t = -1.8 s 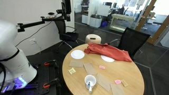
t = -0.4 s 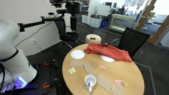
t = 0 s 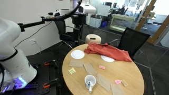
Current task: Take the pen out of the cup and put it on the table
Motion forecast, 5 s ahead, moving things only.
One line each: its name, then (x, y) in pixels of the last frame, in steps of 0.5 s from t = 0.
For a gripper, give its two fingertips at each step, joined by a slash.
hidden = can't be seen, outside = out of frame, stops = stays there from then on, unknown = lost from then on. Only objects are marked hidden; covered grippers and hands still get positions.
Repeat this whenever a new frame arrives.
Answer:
gripper: (78, 45)/(81, 39) (85, 54)/(90, 48) (85, 64)/(94, 59) (83, 69)/(94, 66) (83, 70)/(94, 66) (81, 70)/(93, 69) (79, 74)/(91, 76) (82, 77)/(94, 79) (85, 79)/(96, 81) (85, 81)/(95, 84) (85, 82)/(96, 85)

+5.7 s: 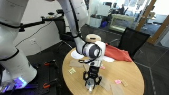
white and teal pen: (90, 85) (90, 82) (91, 78) (91, 74) (91, 65) (91, 56) (90, 51) (90, 51) (90, 52) (91, 53) (94, 54)
gripper: (86, 85)/(94, 88) (89, 87)/(91, 87) (89, 84)/(91, 85) (89, 80)/(92, 81) (92, 68)/(94, 68) (92, 58)/(94, 58) (92, 56)/(93, 55) (92, 54)/(93, 53) (92, 53)/(93, 53) (94, 54)/(95, 53) (96, 56)/(97, 55)

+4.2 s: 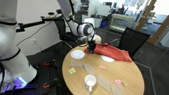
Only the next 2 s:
white and teal pen: (90, 52) (92, 53) (94, 54) (95, 56) (95, 57)
gripper: (92, 53)/(93, 53) (95, 54)/(96, 54) (97, 56)/(97, 56) (97, 58)/(98, 56) (97, 59)/(99, 54)

